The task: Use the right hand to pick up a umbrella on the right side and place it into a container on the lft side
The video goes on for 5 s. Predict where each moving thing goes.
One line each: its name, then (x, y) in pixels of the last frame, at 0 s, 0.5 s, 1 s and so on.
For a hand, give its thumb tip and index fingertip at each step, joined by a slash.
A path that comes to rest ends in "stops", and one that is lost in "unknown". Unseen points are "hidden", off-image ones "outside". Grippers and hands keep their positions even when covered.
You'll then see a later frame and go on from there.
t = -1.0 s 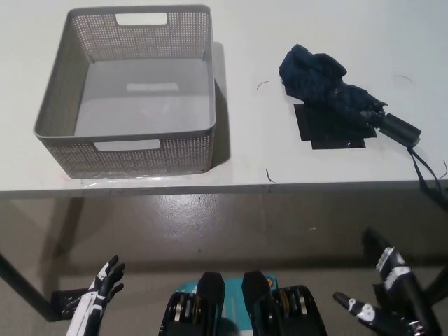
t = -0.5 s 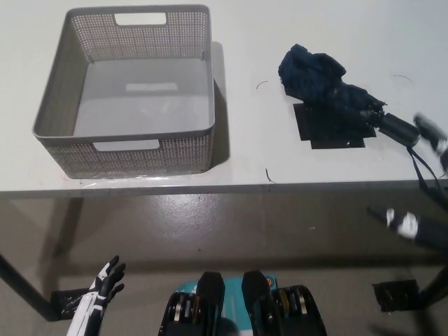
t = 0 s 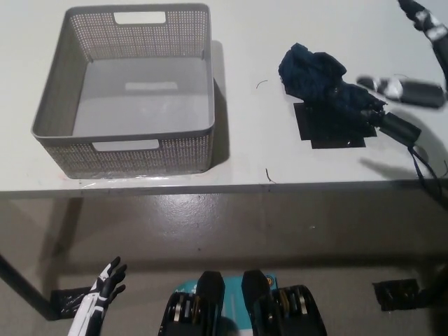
navy folded umbrella: (343, 95) (343, 95) (343, 95) (343, 95) (344, 94) (348, 88) (341, 53) (282, 10) (178, 4) (106, 36) (105, 87)
left robot hand: (125, 275)/(119, 257) (127, 279)/(122, 261) (134, 284)/(130, 267) (141, 282)/(137, 265) (141, 279)/(137, 261) (141, 276)/(136, 258) (141, 276)/(136, 258) (139, 280)/(135, 262) (139, 284)/(135, 267) (141, 282)/(136, 265) (143, 277)/(138, 259)
right robot hand: (357, 81)/(398, 0) (350, 67)/(382, 18) (342, 111)/(367, 73) (326, 125)/(351, 85) (346, 124)/(358, 90) (349, 117)/(364, 84) (334, 80)/(357, 49) (271, 35)/(298, 6) (171, 25)/(194, 0) (112, 52)/(125, 8) (121, 87)/(125, 28)

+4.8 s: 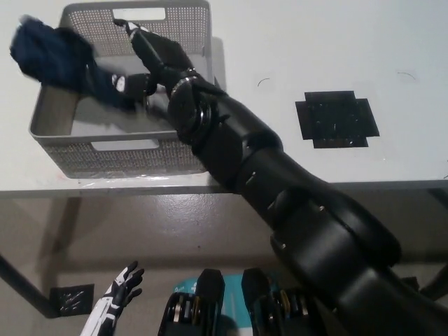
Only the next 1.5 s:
navy folded umbrella: (87, 76) (131, 103) (137, 96) (137, 96)
right robot hand: (112, 78)/(113, 21) (135, 100)/(143, 39) (189, 43)/(221, 0) (265, 187)/(289, 121)

